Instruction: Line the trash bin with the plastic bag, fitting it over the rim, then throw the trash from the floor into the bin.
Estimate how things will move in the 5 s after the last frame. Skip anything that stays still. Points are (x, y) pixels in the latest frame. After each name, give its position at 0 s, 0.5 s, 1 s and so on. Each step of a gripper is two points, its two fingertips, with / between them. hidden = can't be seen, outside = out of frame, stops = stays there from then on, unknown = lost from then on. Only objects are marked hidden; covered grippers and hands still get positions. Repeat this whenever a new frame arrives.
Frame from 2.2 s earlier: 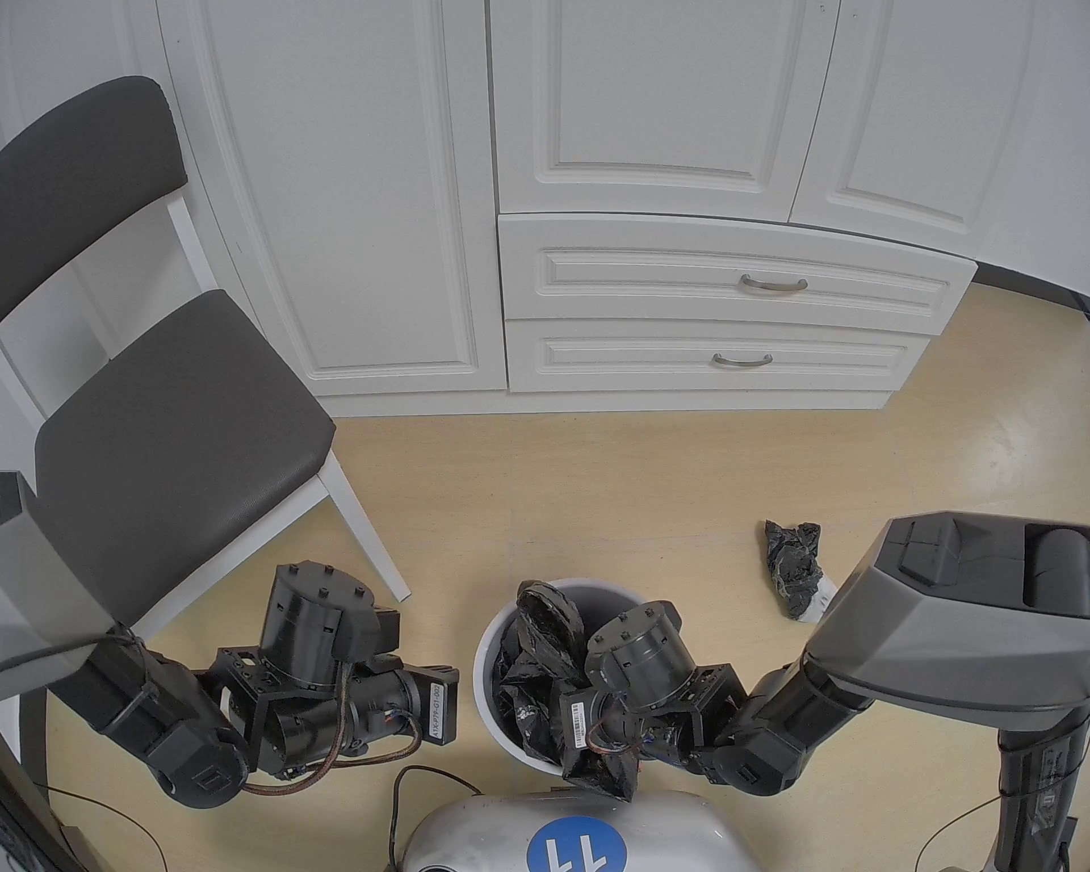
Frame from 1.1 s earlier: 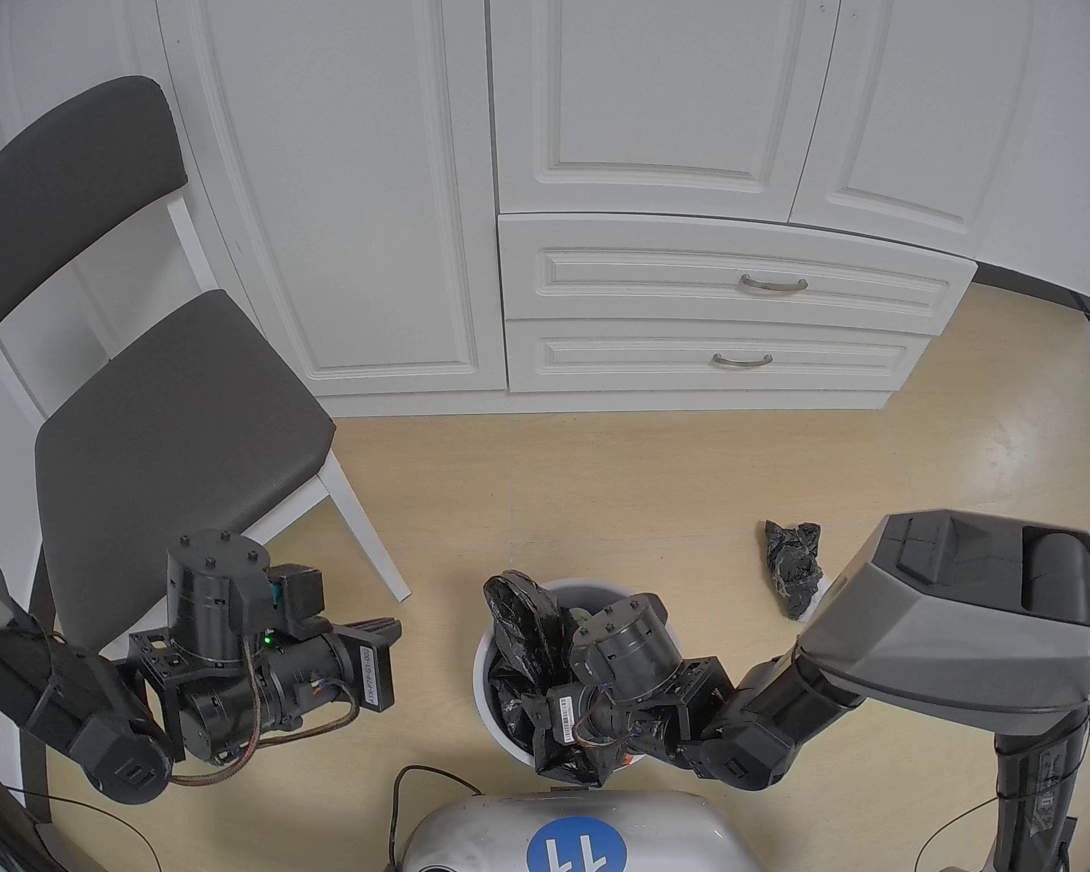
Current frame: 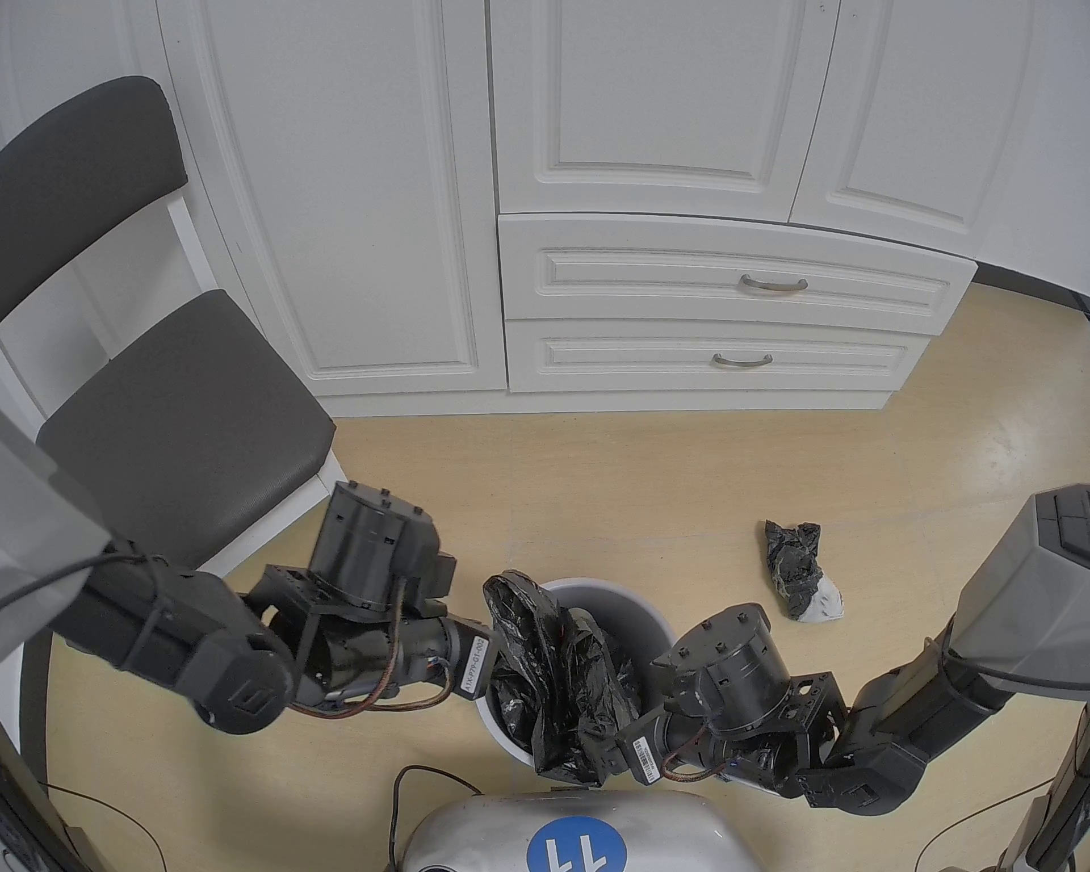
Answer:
black plastic bag: (559, 683) (557, 683) (557, 683) (557, 683) (558, 682) (559, 681) (567, 677) (574, 679) (580, 682) (584, 692) (589, 703)
robot's left gripper: (479, 629)/(484, 631) (480, 618)/(485, 620) (457, 612)/(480, 622) (429, 596)/(516, 631) (440, 588)/(525, 619) (438, 586)/(519, 613) (483, 592)/(488, 593) (432, 644)/(436, 646) (421, 673)/(425, 675) (419, 688)/(424, 689) (431, 697)/(435, 699)
robot's right gripper: (589, 731)/(674, 679) (593, 714)/(678, 665) (591, 696)/(676, 648) (593, 677)/(678, 636) (597, 649)/(680, 617) (592, 657)/(676, 623) (635, 642)/(640, 640) (703, 642)/(707, 640) (742, 674)/(746, 671) (756, 675)/(760, 673) (758, 681)/(762, 678)

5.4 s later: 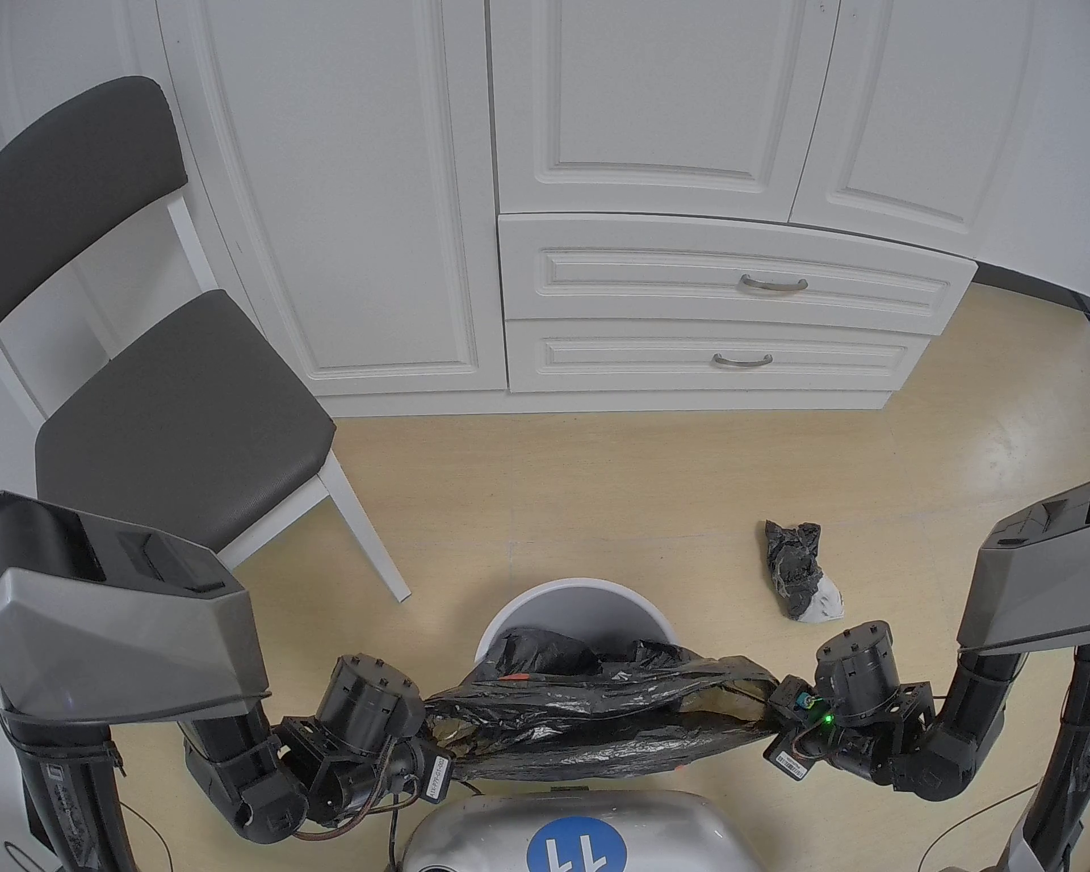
black plastic bag: (593, 712) (593, 729) (586, 719) (580, 701) (574, 684) (569, 669) (565, 654) (568, 678) (577, 697) stops
light gray trash bin: (576, 678) (576, 678) (576, 678) (576, 678) (574, 671) (572, 659) (571, 649) (567, 670) (568, 680) stops
robot's left gripper: (428, 739)/(433, 741) (432, 758)/(437, 760) (440, 736)/(444, 737) (432, 688)/(436, 689) (422, 675)/(426, 676) (417, 637)/(421, 638) (409, 615)/(413, 615) (424, 623)/(428, 624) (443, 641)/(447, 643) (411, 652)/(466, 669) (402, 650)/(484, 678)
robot's right gripper: (778, 708)/(780, 704) (763, 734)/(765, 730) (728, 720)/(731, 717) (719, 697)/(722, 694) (716, 690)/(719, 687) (712, 660)/(715, 658) (710, 640)/(713, 638) (684, 667)/(746, 617) (711, 660)/(775, 607) (717, 617)/(787, 569) (716, 628)/(785, 576)

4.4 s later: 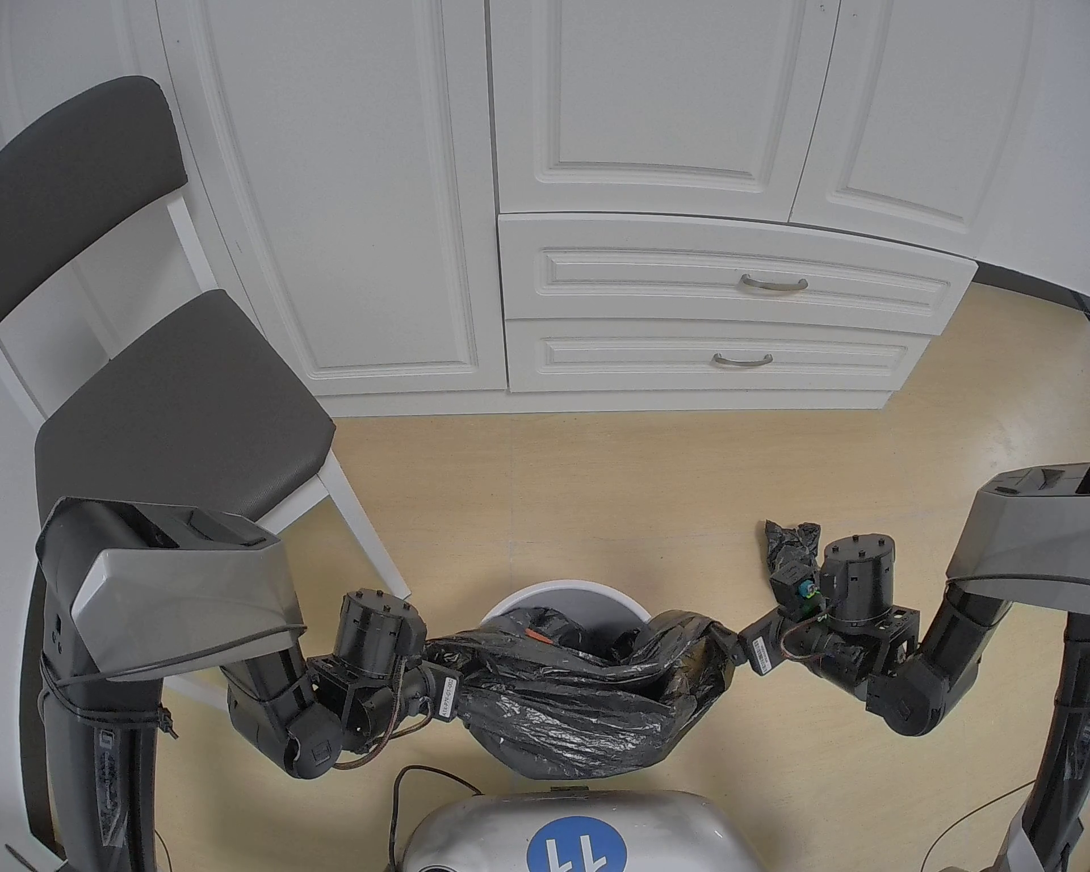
black plastic bag: (582, 693) (579, 693) (577, 693) (576, 693) (575, 693) (572, 693) (571, 678) (571, 666) stops
robot's left gripper: (425, 658)/(450, 666) (401, 649)/(482, 675) (372, 641)/(462, 674) (328, 629)/(427, 666) (301, 620)/(400, 656) (295, 622)/(393, 655) (287, 620)/(384, 651) (289, 624)/(385, 654) (293, 630)/(389, 660) (305, 622)/(401, 647) (361, 654)/(453, 679)
robot's right gripper: (716, 624)/(785, 576) (718, 622)/(788, 571) (686, 621)/(758, 567) (663, 632)/(734, 562) (605, 639)/(667, 558) (575, 659)/(622, 579) (587, 600)/(598, 586) (580, 551)/(583, 549) (565, 544)/(574, 537) (561, 576)/(633, 520) (634, 628)/(715, 574)

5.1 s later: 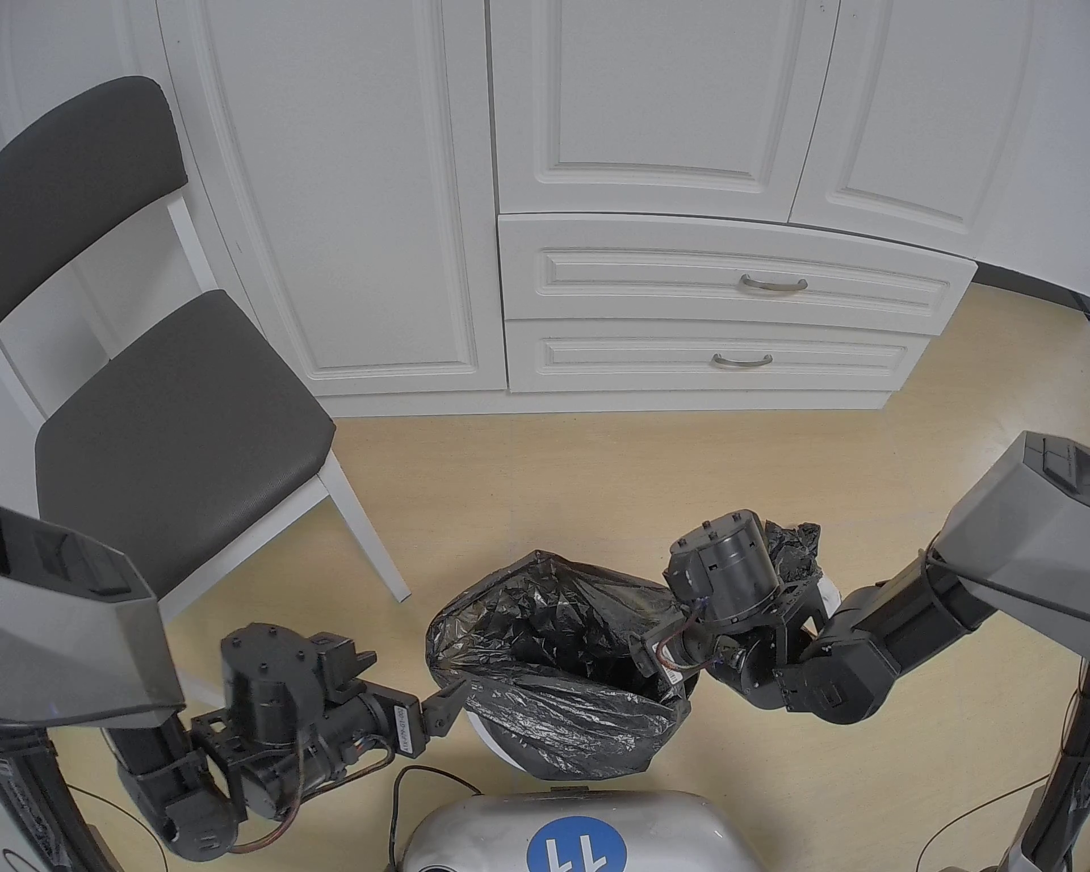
black plastic bag: (565, 664) (565, 664) (567, 683) (563, 687) (562, 684) (562, 679) (562, 677) (563, 675) (558, 665) (564, 673) (564, 676)
robot's left gripper: (375, 659)/(465, 681) (391, 638)/(476, 650) (366, 685)/(449, 703) (353, 712)/(435, 733) (361, 701)/(441, 723) (368, 654)/(450, 671) (401, 633)/(482, 649) (409, 608)/(487, 620) (409, 601)/(485, 610) (403, 609)/(482, 620) (400, 644)/(481, 662)
robot's right gripper: (637, 635)/(718, 583) (620, 673)/(698, 627) (632, 728)/(704, 674) (620, 754)/(691, 695) (626, 732)/(700, 676) (613, 686)/(691, 636) (611, 649)/(690, 610) (628, 631)/(705, 596) (634, 622)/(708, 596) (636, 606)/(715, 575) (601, 667)/(681, 622)

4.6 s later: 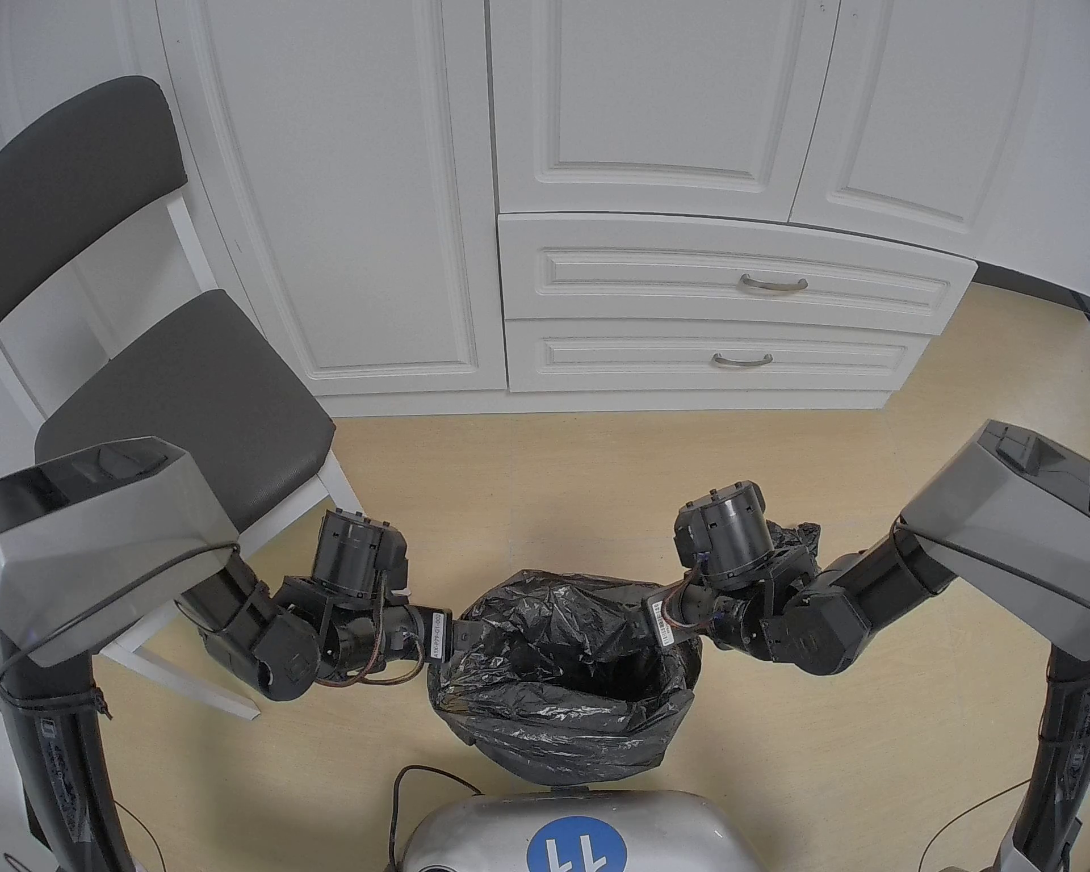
black plastic bag: (565, 676) (564, 676) (571, 668) (581, 657) (591, 646) (578, 642) (559, 640) (571, 649) (574, 657) (580, 652) (582, 651)
light gray trash bin: (565, 678) (565, 678) (575, 671) (586, 661) (597, 652) (584, 648) (564, 644) (573, 649) stops
robot's left gripper: (398, 614)/(478, 626) (403, 658)/(484, 679) (392, 720)/(467, 757) (379, 736)/(452, 776) (384, 688)/(455, 722) (379, 644)/(452, 672) (368, 643)/(445, 674) (363, 613)/(444, 645) (361, 600)/(444, 632) (369, 602)/(455, 637) (364, 599)/(453, 629)
robot's right gripper: (631, 607)/(711, 574) (597, 687)/(676, 640) (584, 760)/(655, 706) (586, 782)/(655, 726) (615, 740)/(685, 690) (612, 699)/(684, 655) (618, 705)/(693, 656) (626, 682)/(709, 633) (627, 672)/(714, 624) (628, 672)/(718, 627) (632, 655)/(724, 618)

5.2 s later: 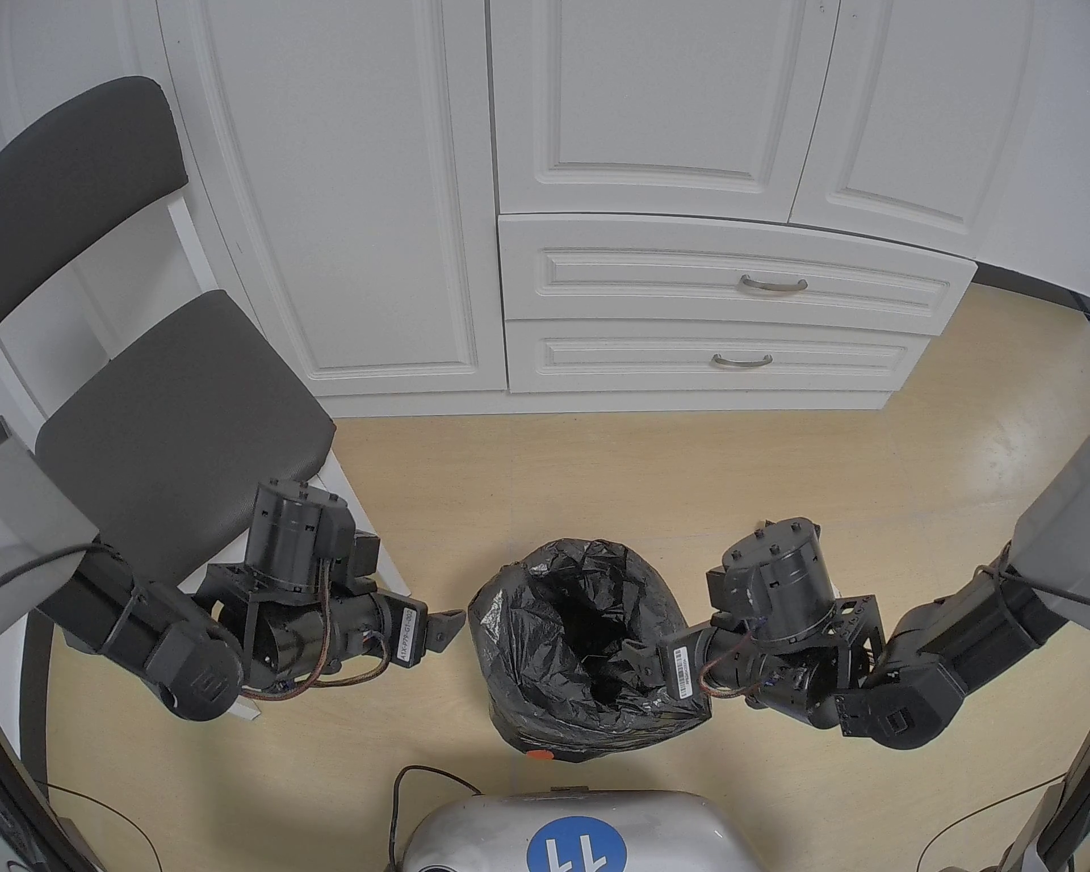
robot's left gripper: (371, 584)/(460, 613) (432, 572)/(518, 608) (446, 581)/(527, 616) (439, 586)/(519, 622) (420, 561)/(496, 588) (422, 558)/(498, 580) (402, 549)/(482, 575) (385, 531)/(470, 557) (381, 529)/(465, 558) stops
robot's right gripper: (631, 644)/(722, 610) (618, 634)/(699, 603) (585, 575)/(661, 557) (558, 502)/(632, 509) (640, 536)/(714, 517) (666, 544)/(740, 519) (621, 552)/(688, 536) (617, 543)/(678, 534) (614, 550)/(675, 541) stops

